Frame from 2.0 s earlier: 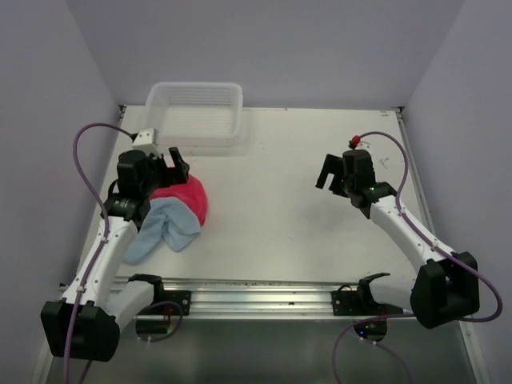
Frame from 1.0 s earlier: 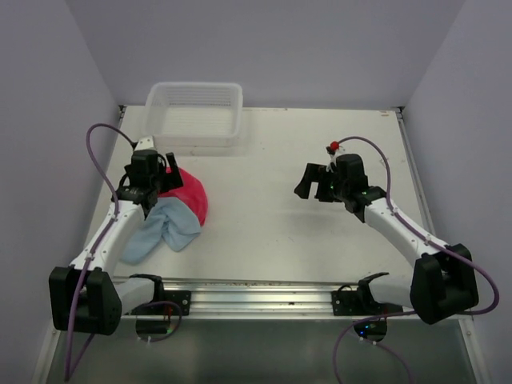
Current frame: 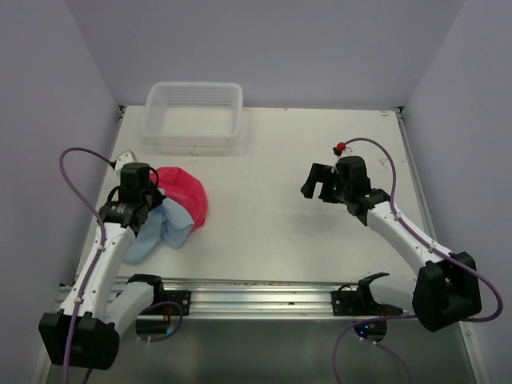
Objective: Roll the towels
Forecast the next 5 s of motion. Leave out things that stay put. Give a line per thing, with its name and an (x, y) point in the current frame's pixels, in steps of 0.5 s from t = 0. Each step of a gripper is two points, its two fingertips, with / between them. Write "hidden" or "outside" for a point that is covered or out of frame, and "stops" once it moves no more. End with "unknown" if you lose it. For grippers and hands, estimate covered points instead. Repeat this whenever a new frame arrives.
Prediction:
light blue towel: (158, 226) (150, 187) (146, 158) (145, 140) (218, 144) (282, 167) (284, 199) stops
red towel: (173, 196) (172, 195) (168, 194) (172, 194) (173, 194) (173, 194) (172, 193) (171, 193) (161, 191) (141, 189) (140, 187)
robot's left gripper: (157, 195)/(157, 195) (110, 141)/(110, 141) (111, 105)/(111, 105) (116, 63)/(116, 63) (231, 87)/(231, 87) (267, 130)/(272, 131) (234, 170)/(254, 171) (212, 200)/(216, 199) (184, 198)/(187, 195) (185, 187)/(198, 179) (237, 188)/(252, 186)
robot's right gripper: (303, 189)/(327, 193) (305, 189)/(330, 193) (307, 186)/(331, 190) (307, 181)/(332, 186) (318, 174)/(344, 182) (336, 166)/(360, 180) (326, 170)/(347, 182) (316, 183)/(336, 193) (308, 189)/(327, 198) (294, 198)/(312, 204) (296, 201)/(313, 207)

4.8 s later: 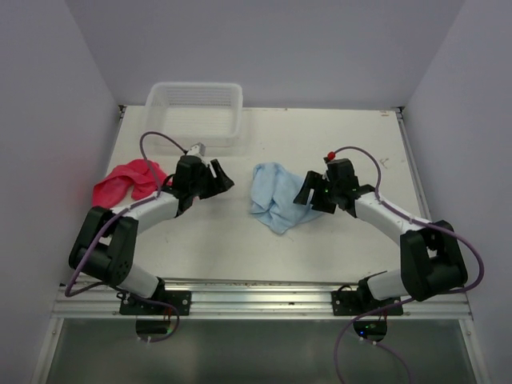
light blue towel: (284, 199) (284, 199) (284, 199) (276, 198) (263, 192) (247, 174) (247, 169) (253, 163) (263, 164) (266, 171) (257, 182)
robot's left gripper: (218, 188)/(233, 183) (248, 190)/(260, 189) (258, 190)/(258, 190) (251, 165)/(251, 165) (242, 166)/(242, 166) (245, 121)/(245, 121) (249, 121)/(249, 121) (244, 122)/(244, 122) (230, 150)/(230, 150) (235, 179)/(235, 179) (221, 188)/(221, 188)
robot's right gripper: (295, 201)/(312, 206) (296, 200)/(314, 206) (298, 201)/(312, 205) (290, 201)/(299, 205) (287, 184)/(287, 184) (283, 181)/(293, 183) (256, 198)/(271, 197) (269, 170)/(269, 170) (287, 121)/(287, 121) (268, 149)/(281, 149) (288, 171)/(298, 173)

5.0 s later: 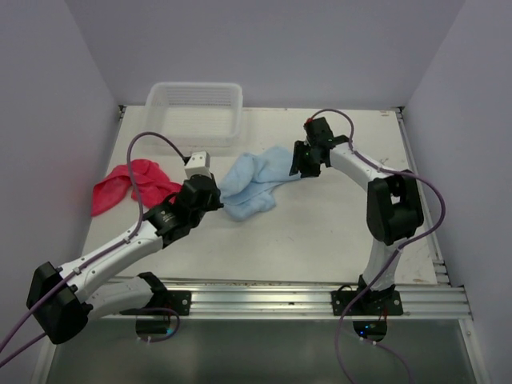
light blue towel: (256, 182) (254, 184) (253, 186) (252, 188) (267, 183) (287, 181) (297, 184) (300, 183) (292, 181) (264, 166) (268, 192)
robot's left gripper: (219, 191)/(219, 191) (212, 199)/(212, 199) (212, 203)/(212, 203) (210, 207)/(211, 207) (199, 205)/(217, 204) (205, 203)/(224, 203) (207, 187)/(226, 186) (224, 187)/(239, 187) (228, 190)/(228, 190) (183, 121)/(183, 121) (239, 223)/(239, 223)
robot's right gripper: (292, 174)/(302, 175) (304, 170)/(314, 175) (300, 167)/(307, 171) (303, 169)/(303, 169) (309, 125)/(309, 125) (347, 139)/(347, 139) (359, 136)/(359, 136) (358, 134)/(358, 134) (351, 137)/(351, 137) (342, 114)/(342, 114) (351, 148)/(351, 148)

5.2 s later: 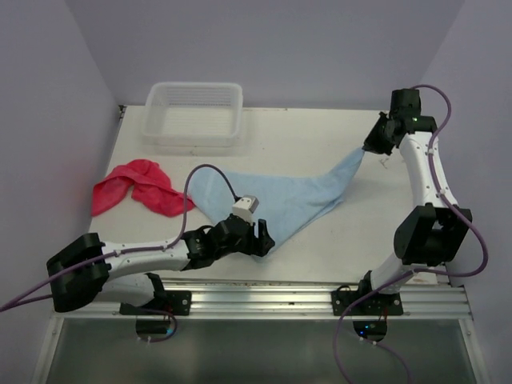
light blue towel: (270, 204) (270, 204) (270, 204) (270, 204) (270, 204) (270, 204) (268, 199) (266, 182) (277, 171) (286, 179) (284, 195)
robot's left gripper: (256, 236)/(273, 241) (217, 179)/(240, 177) (194, 170)/(209, 167) (199, 165)/(210, 164) (193, 168)/(203, 166) (200, 167)/(200, 167) (194, 145)/(194, 145) (175, 142)/(175, 142) (170, 136)/(170, 136) (161, 144)/(161, 144) (143, 163)/(143, 163)
robot's right gripper: (366, 149)/(366, 149) (373, 149)/(373, 149) (366, 152)/(366, 152) (361, 156)/(361, 156) (360, 157)/(360, 157) (359, 157)/(359, 157) (362, 154)/(362, 154) (380, 136)/(380, 136) (402, 132)/(402, 132) (416, 146)/(416, 146) (428, 166)/(428, 166)

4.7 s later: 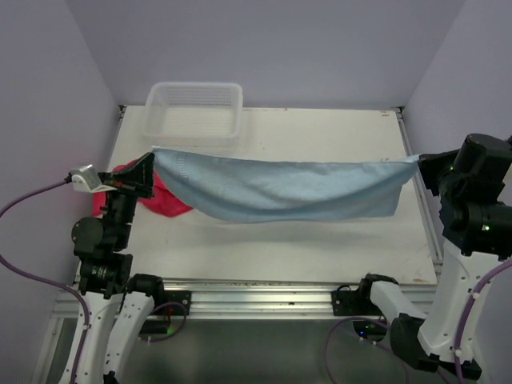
light blue towel: (285, 188) (283, 202) (284, 211) (289, 199) (291, 192) (293, 194) (293, 201) (291, 199) (293, 196) stops
robot's left gripper: (151, 152)/(151, 152) (154, 163)/(154, 163) (185, 161)/(185, 161) (195, 140)/(195, 140) (194, 144)/(194, 144) (197, 153)/(197, 153) (194, 169)/(194, 169) (210, 152)/(210, 152) (199, 141)/(199, 141) (208, 138)/(208, 138) (199, 153)/(199, 153)
robot's right gripper: (426, 157)/(426, 157) (419, 167)/(419, 167) (394, 166)/(394, 166) (396, 162)/(396, 162) (398, 155)/(398, 155) (405, 152)/(405, 152) (402, 155)/(402, 155) (394, 154)/(394, 154) (394, 148)/(394, 148) (399, 147)/(399, 147) (389, 168)/(389, 168)

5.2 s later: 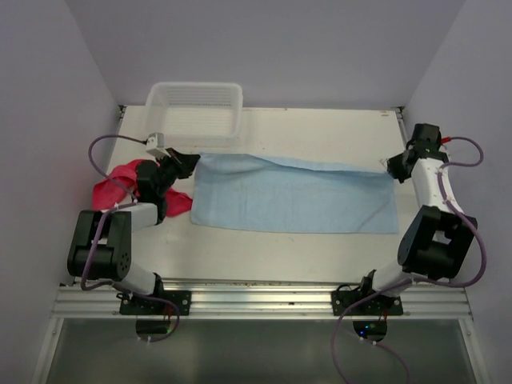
light blue towel: (294, 195) (294, 203) (293, 206) stops
robot's left gripper: (198, 155)/(198, 155) (197, 168)/(197, 168) (184, 167)/(184, 167) (183, 188)/(183, 188) (185, 200)/(185, 200) (179, 200)/(188, 198) (177, 191)/(191, 186) (173, 159)/(188, 153) (171, 154)/(189, 148) (180, 160)/(199, 157) (180, 165)/(200, 163)
robot's right gripper: (391, 172)/(391, 172) (402, 198)/(402, 198) (403, 202)/(403, 202) (395, 219)/(395, 219) (393, 222)/(393, 222) (388, 217)/(393, 228) (395, 208)/(404, 226) (391, 204)/(404, 220) (390, 200)/(405, 213) (390, 206)/(402, 217) (393, 210)/(400, 215)

